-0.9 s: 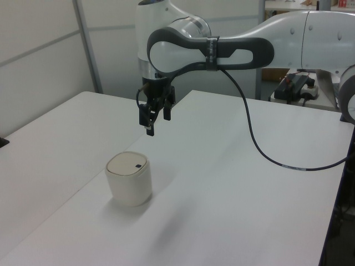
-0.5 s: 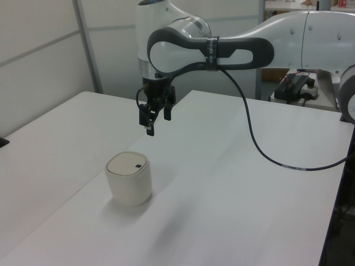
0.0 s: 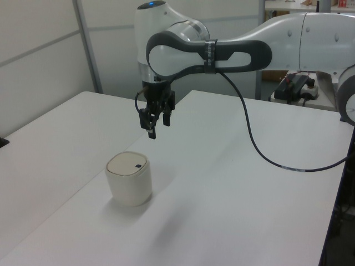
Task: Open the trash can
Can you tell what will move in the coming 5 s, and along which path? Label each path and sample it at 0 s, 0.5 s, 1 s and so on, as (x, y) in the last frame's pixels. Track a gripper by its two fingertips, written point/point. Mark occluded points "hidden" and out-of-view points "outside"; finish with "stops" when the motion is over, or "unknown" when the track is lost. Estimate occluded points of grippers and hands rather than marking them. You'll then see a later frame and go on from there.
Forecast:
cream trash can lid: (127, 163) (127, 163) (127, 163) (127, 163) (126, 163) (125, 162) (113, 149) stops
gripper: (167, 125)/(153, 137) (151, 143)/(146, 147) (136, 157)/(136, 157) (136, 161)/(136, 161) (138, 167)/(138, 167) (136, 165)/(136, 165) (149, 139)/(146, 141) (170, 124)/(158, 134) (182, 116)/(165, 130) stops

